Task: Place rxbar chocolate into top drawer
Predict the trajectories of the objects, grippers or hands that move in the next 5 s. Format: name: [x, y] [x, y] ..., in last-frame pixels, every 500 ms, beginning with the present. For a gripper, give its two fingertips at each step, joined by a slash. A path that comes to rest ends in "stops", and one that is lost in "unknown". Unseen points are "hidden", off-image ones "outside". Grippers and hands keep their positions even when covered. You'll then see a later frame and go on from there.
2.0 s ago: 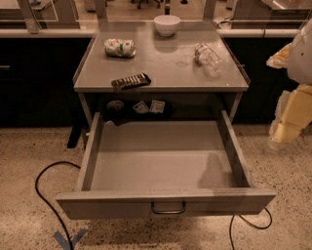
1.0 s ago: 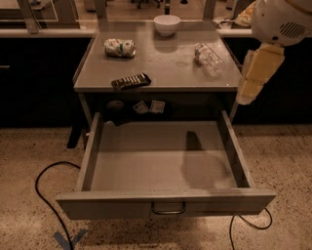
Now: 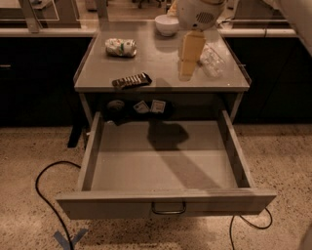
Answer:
robot gripper: [184, 78]/[168, 14] [171, 83]/[150, 22] [166, 84]/[145, 24] [149, 86]/[124, 31] [141, 89]/[117, 39] [138, 93]/[117, 49] [135, 97]/[116, 58] [136, 100]/[118, 62] [137, 103]/[120, 66] [137, 105]/[121, 69] [137, 107]/[121, 74]

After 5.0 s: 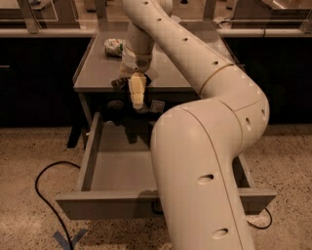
dark chocolate rxbar: [131, 82] [131, 82] [132, 82] [132, 83] [133, 84] [142, 75] [132, 64] [103, 96] [94, 120] [107, 133] [132, 131]
robot gripper: [137, 107]/[121, 74] [136, 107]/[122, 75] [133, 104]/[122, 77] [131, 98]/[122, 79] [129, 92]/[122, 81] [136, 84]/[130, 68] [125, 74]/[118, 52] [99, 108]/[90, 85] [92, 131]/[82, 111] [103, 142]/[94, 124] [126, 140]/[119, 122]

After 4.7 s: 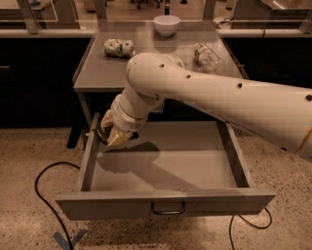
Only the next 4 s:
dark chocolate rxbar: [115, 135] [140, 130] [149, 134] [149, 140] [148, 146] [149, 150] [149, 154] [149, 156] [148, 158]
robot gripper: [110, 145]/[102, 126] [134, 138]/[128, 120] [143, 141]/[138, 124] [144, 147]/[140, 130] [143, 153]/[139, 137] [144, 157]/[140, 141] [145, 160]/[141, 144] [146, 165]/[141, 143] [149, 174]/[141, 133]

